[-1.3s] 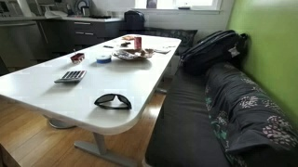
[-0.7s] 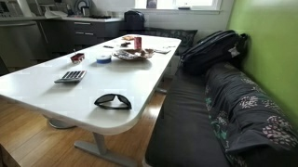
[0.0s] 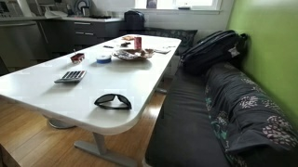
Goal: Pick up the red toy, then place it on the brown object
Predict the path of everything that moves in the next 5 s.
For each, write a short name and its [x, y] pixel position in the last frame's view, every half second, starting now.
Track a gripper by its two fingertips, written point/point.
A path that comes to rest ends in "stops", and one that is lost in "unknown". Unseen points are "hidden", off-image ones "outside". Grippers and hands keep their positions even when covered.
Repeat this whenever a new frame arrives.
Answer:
gripper: outside outside outside [87, 10]/[77, 11] [87, 9]/[77, 11] [80, 34]/[67, 34] [83, 43]/[68, 42] [90, 46]/[76, 45] [90, 57]/[77, 56] [88, 58]/[82, 58] [86, 56]/[85, 56]

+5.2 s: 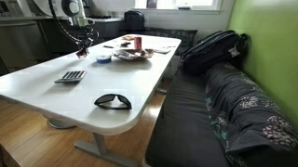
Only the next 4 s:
red toy: [82, 53] [87, 43] [103, 39] [113, 39] [124, 39] [128, 43] [131, 47] [132, 49] [131, 50]
gripper: [87, 53]/[87, 53] [91, 42]/[90, 42] [107, 39]/[106, 39] [120, 44]/[120, 44] [127, 42]/[126, 41] [128, 44]/[128, 44] [132, 49]/[132, 49] [132, 52]/[132, 52] [130, 45]/[132, 42]

